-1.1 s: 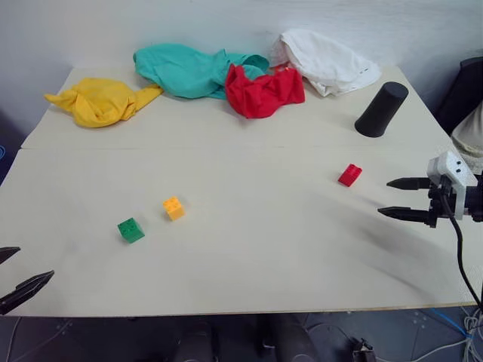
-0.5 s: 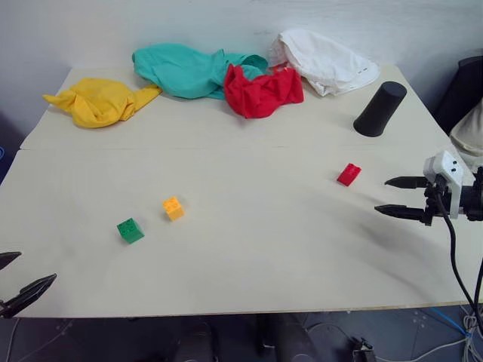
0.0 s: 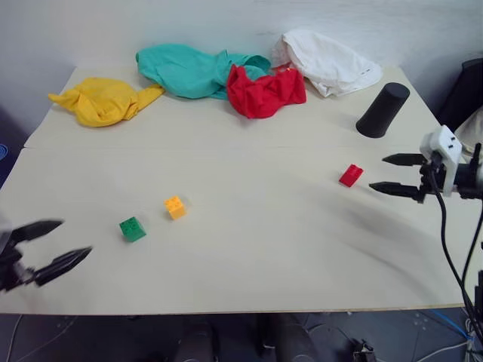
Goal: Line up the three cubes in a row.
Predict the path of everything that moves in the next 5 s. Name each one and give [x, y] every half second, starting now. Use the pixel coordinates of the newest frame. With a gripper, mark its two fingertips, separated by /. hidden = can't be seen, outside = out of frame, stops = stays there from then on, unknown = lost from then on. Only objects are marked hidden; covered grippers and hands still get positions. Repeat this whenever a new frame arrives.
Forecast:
red cube: [350, 175] [347, 173] [341, 174] [317, 206] [293, 246] stops
green cube: [131, 230] hidden hidden [125, 235] hidden hidden [131, 230] [131, 230] [131, 230] [132, 229] [141, 231]
left gripper: [64, 221]/[93, 247] [146, 194]/[158, 235] [199, 187]/[201, 236] [204, 203]/[202, 252] [212, 223]/[205, 273] [174, 225]/[178, 266] [117, 215]/[136, 246] [123, 193]/[140, 222] [118, 213]/[128, 243] [123, 219]/[133, 241] [137, 225]/[146, 242]
right gripper: [382, 159]/[368, 185] [359, 160]/[346, 180] [343, 166]/[332, 181] [318, 196]/[314, 213] [289, 234]/[292, 258] [288, 219]/[294, 250] [292, 194]/[299, 232] [295, 189]/[301, 228] [303, 202]/[307, 241] [301, 203]/[306, 244] [300, 204]/[306, 247]

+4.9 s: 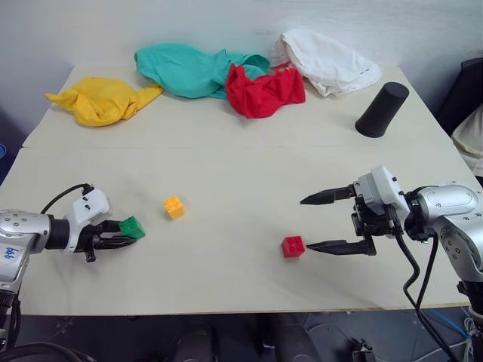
green cube: [132, 228] [183, 240] [235, 253] stops
yellow cube: [174, 208] [179, 206] [179, 206] [179, 206] [179, 206] [179, 206] [176, 207] [175, 207] [172, 229] [166, 251] [168, 248]
left gripper: [127, 225]/[137, 240] [179, 231]/[185, 253] [233, 245]/[235, 265] [225, 243]/[228, 263] [170, 238]/[179, 264] [107, 230]/[125, 259] [149, 194]/[165, 222] [173, 195]/[184, 215] [171, 220]/[177, 239] [169, 241]/[168, 262] [161, 237]/[153, 274]
right gripper: [300, 203]/[306, 246] [301, 210]/[308, 253] [304, 225]/[313, 268] [303, 222]/[311, 266] [302, 215]/[309, 257] [303, 207]/[309, 248] [300, 205]/[306, 246] [297, 199]/[302, 241] [300, 210]/[306, 253] [305, 219]/[311, 262] [319, 222]/[325, 263]

